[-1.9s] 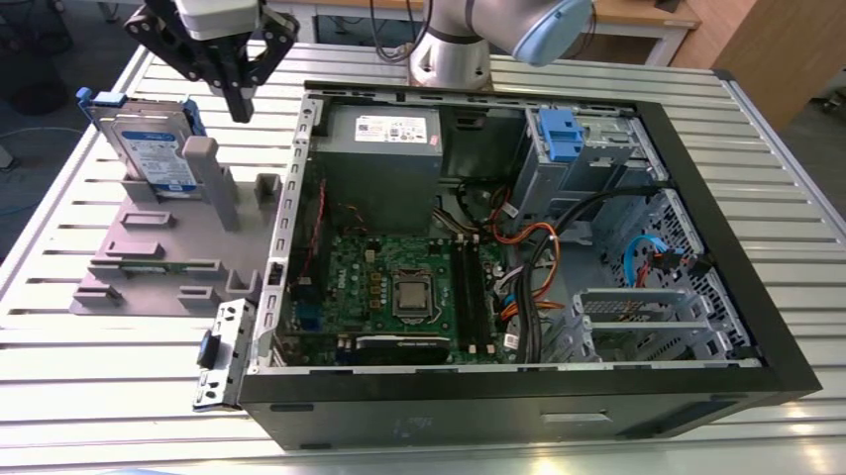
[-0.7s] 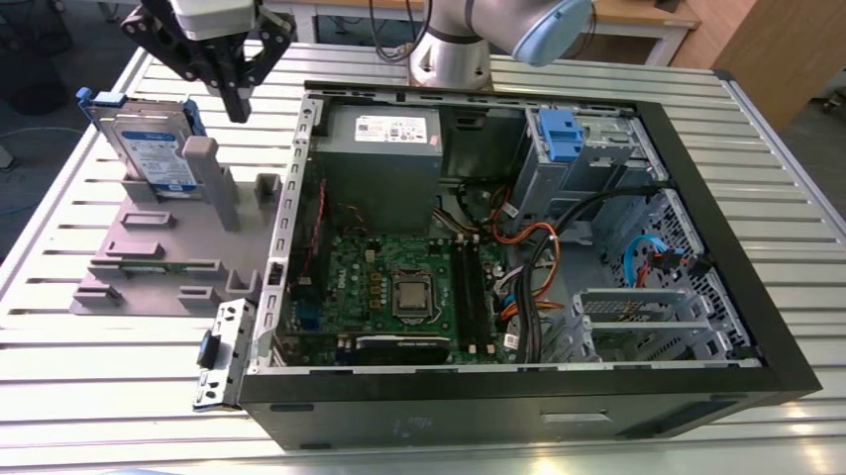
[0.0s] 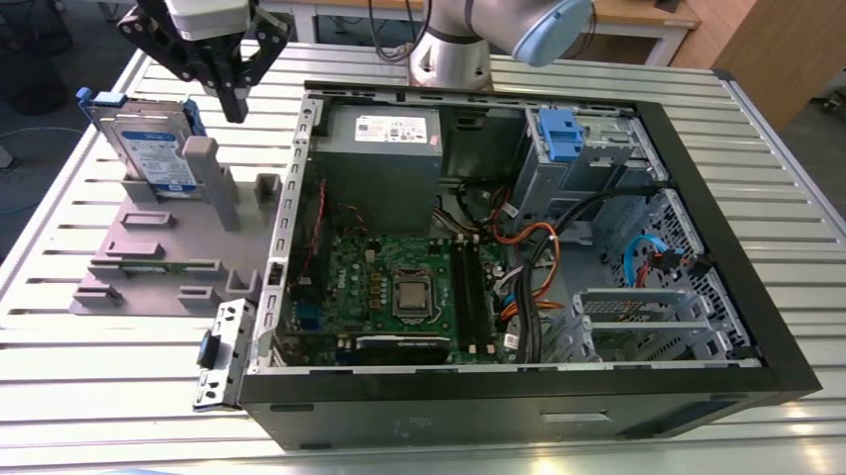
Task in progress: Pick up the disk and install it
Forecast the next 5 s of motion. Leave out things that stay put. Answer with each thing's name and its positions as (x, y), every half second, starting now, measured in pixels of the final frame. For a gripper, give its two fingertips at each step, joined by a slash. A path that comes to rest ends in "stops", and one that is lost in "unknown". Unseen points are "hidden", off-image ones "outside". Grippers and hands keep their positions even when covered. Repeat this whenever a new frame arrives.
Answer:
black robot gripper: (231, 121)/(241, 121) (228, 121)/(237, 121) (220, 122)/(230, 122) (209, 123)/(218, 123) (205, 123)/(214, 123) (202, 123)/(211, 123) (198, 124)/(207, 123) (194, 124)/(204, 123) stops

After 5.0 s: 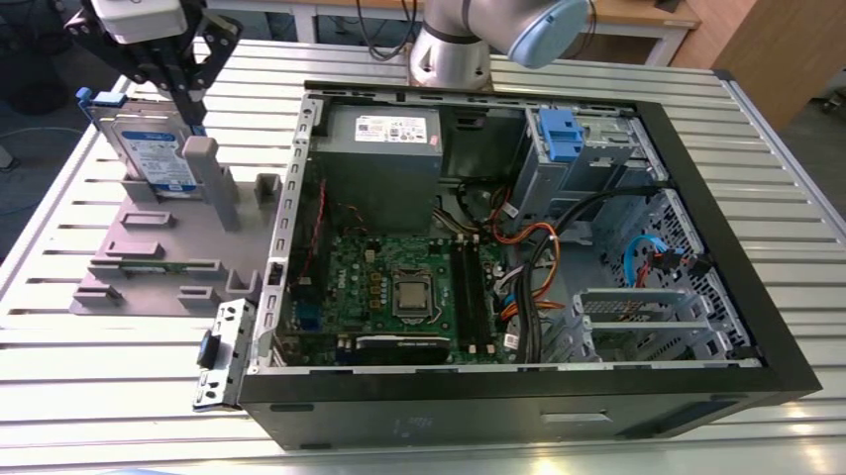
black robot gripper: (190, 124)/(200, 123) (189, 124)/(198, 123) (187, 124)/(196, 123) (185, 124)/(194, 123) (183, 124)/(192, 123) (181, 124)/(190, 123) (178, 124)/(187, 123) (175, 124)/(184, 123) (171, 124)/(180, 123) (157, 125)/(167, 124) (156, 125)/(166, 124)

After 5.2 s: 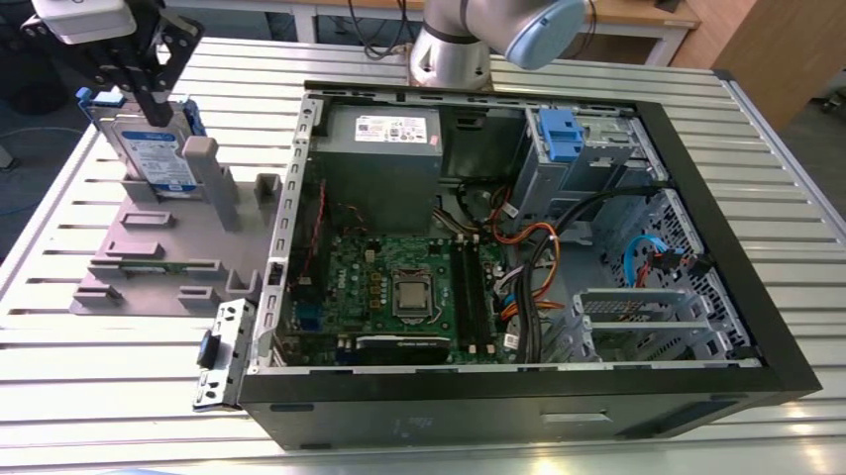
black robot gripper: (156, 125)/(165, 124) (154, 125)/(164, 124) (153, 125)/(162, 124) (151, 125)/(160, 124) (149, 126)/(158, 124) (146, 126)/(156, 125) (144, 127)/(153, 125) (141, 126)/(150, 125) (137, 126)/(146, 125) (133, 125)/(142, 124) (129, 124)/(138, 123)

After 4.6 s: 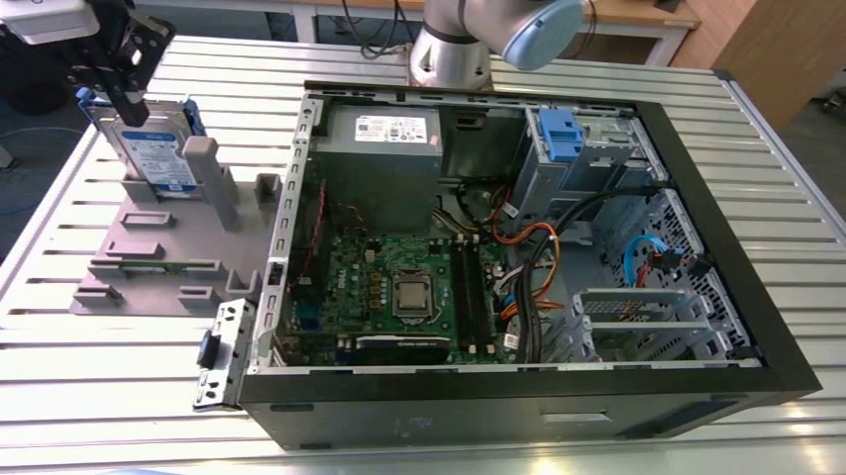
black robot gripper: (132, 125)/(141, 124) (128, 124)/(138, 122) (125, 122)/(134, 121) (121, 120)/(130, 119) (117, 118)/(126, 117) stops

